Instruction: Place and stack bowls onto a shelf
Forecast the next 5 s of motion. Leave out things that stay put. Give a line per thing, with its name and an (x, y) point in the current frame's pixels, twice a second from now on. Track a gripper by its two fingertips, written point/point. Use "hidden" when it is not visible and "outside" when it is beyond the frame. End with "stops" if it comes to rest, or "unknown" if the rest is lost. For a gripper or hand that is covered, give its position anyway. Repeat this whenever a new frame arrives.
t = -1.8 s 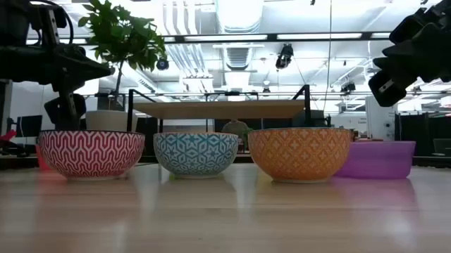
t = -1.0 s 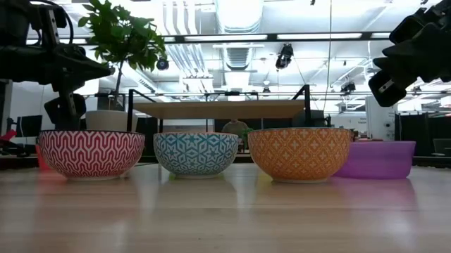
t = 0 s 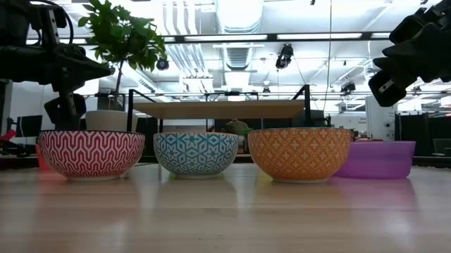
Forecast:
robot's left gripper: (110, 74)/(110, 74) (110, 74)/(110, 74) (110, 74)/(110, 74) (110, 74)/(110, 74) (110, 74)/(110, 74) (110, 74)/(110, 74) (110, 74)/(110, 74) (110, 74)/(110, 74) (111, 69)/(111, 69) (118, 57)/(118, 57) (118, 27)/(118, 27)
robot's right gripper: (384, 63)/(378, 69) (384, 63)/(378, 69) (384, 63)/(379, 69) (384, 63)/(378, 69) (384, 63)/(378, 69) (384, 63)/(378, 69) (384, 64)/(379, 70) (383, 62)/(379, 69) (366, 54)/(365, 62) (348, 64)/(347, 70) (351, 25)/(348, 31)

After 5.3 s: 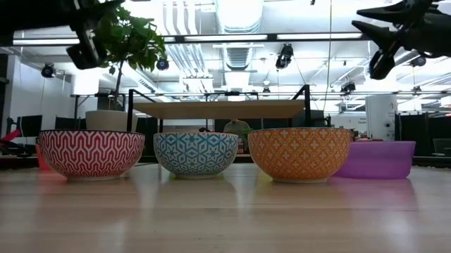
red patterned ceramic bowl: (92, 155) (92, 155) (92, 155) (92, 155) (92, 155) (93, 155) (108, 144) (126, 91) (157, 42) (167, 65) (178, 88)
blue patterned ceramic bowl: (196, 155) (196, 155) (196, 155) (196, 155) (196, 155) (196, 155) (206, 155) stops
robot's left gripper: (125, 3)/(125, 3) (81, 62)/(81, 62) (67, 98)/(68, 97) (80, 110)/(85, 113) (90, 135)/(95, 138) (99, 153)/(104, 155) (106, 146)/(106, 146) (124, 93)/(124, 93) (169, 48)/(169, 48) (173, 71)/(173, 71) (166, 91)/(166, 91)
robot's right gripper: (352, 20)/(349, 27) (346, 11)/(343, 17) (340, 15)/(338, 20) (339, 16)/(337, 21) (339, 15)/(337, 20) (339, 15)/(337, 20) (339, 15)/(337, 21) (339, 21)/(337, 26) stops

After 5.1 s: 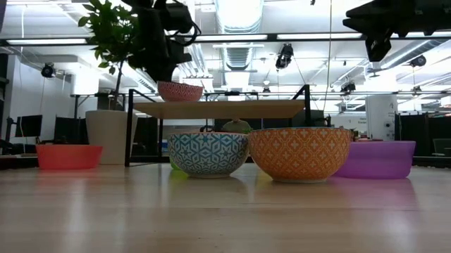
robot's left gripper: (166, 93)/(167, 93) (166, 94)/(167, 95) (168, 74)/(174, 74) (166, 30)/(165, 26) (141, 17)/(138, 13) (128, 51)/(127, 49) (128, 55)/(126, 55) stops
robot's right gripper: (339, 24)/(337, 29) (339, 24)/(337, 29) (339, 25)/(337, 29) (339, 25)/(337, 30) (323, 22)/(323, 27) (284, 33)/(285, 39) (300, 54)/(303, 58) (277, 104)/(282, 106) (273, 128)/(275, 127) (264, 133)/(267, 131) (269, 152)/(271, 149)

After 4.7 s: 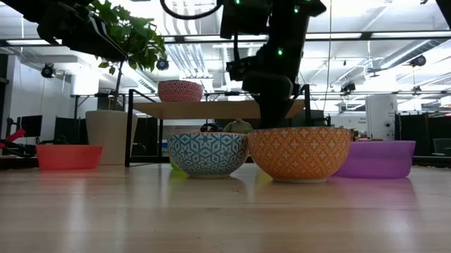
yellow plastic bowl: hidden hidden (278, 157) (257, 100) (241, 64) (245, 76) (249, 88) (250, 93) stops
robot's left gripper: (127, 57)/(125, 57) (127, 57)/(125, 57) (127, 57)/(125, 57) (128, 56)/(126, 56) (128, 55)/(126, 56) (128, 56)/(126, 56) (128, 56)/(126, 56) (128, 57)/(127, 57) (128, 64)/(127, 62) (121, 68)/(120, 68) (120, 71)/(119, 70)
robot's right gripper: (268, 139)/(270, 137) (269, 153)/(271, 151) (265, 146)/(265, 146) (242, 78)/(242, 78) (239, 60)/(239, 60) (242, 74)/(242, 74) (241, 87)/(242, 87) (239, 66)/(242, 66) (200, 24)/(203, 27) (166, 58)/(172, 61) (159, 94)/(165, 95)

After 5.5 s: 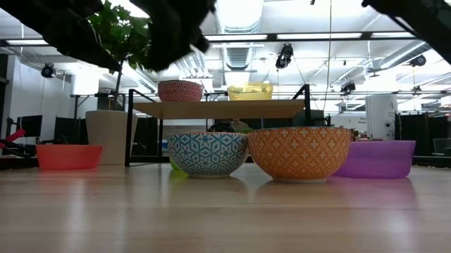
green plastic bowl: (197, 157) (197, 157) (197, 157) (193, 157) (185, 126) (199, 61) (233, 50) (254, 79) (251, 84) (250, 89) (250, 89)
robot's right gripper: (156, 71)/(162, 72) (172, 128)/(178, 125) (180, 147)/(186, 143) (183, 154)/(183, 153) (177, 124)/(177, 124) (178, 46)/(178, 46) (233, 31)/(233, 31) (245, 72)/(245, 72) (241, 71)/(242, 71) (239, 60)/(241, 60) (230, 45)/(231, 45)

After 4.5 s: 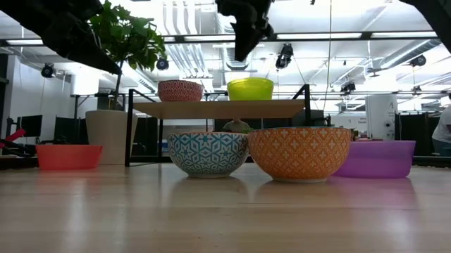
robot's left gripper: (121, 71)/(121, 71) (121, 71)/(121, 71) (120, 72)/(120, 71) (89, 98)/(91, 95) (67, 122)/(72, 122) (70, 129)/(74, 130) (71, 129)/(75, 130) (71, 129)/(75, 130) (66, 131)/(69, 131) (18, 111)/(13, 106) outside
robot's right gripper: (239, 60)/(241, 60) (230, 45)/(231, 45) (253, 68)/(254, 68) (255, 69)/(256, 69) (259, 65)/(259, 65) stops

